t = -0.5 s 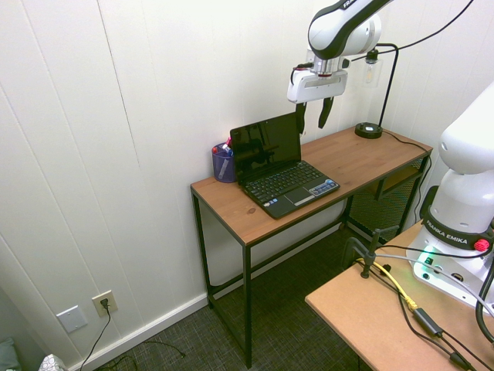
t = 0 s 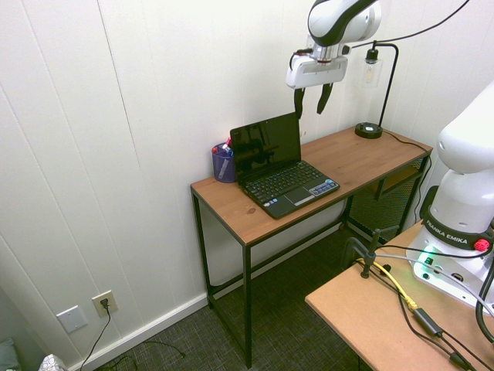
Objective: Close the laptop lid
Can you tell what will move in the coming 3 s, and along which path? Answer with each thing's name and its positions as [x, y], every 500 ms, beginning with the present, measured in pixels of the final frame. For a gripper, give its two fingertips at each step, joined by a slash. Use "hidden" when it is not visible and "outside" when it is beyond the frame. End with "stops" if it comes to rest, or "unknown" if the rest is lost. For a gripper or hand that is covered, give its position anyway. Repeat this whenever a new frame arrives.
robot gripper: [298, 119]/[319, 114] [276, 112]/[296, 107] [254, 106]/[273, 101] [251, 113]/[265, 111] [256, 124]/[261, 123] [260, 132]/[262, 132] [268, 140]/[271, 140]

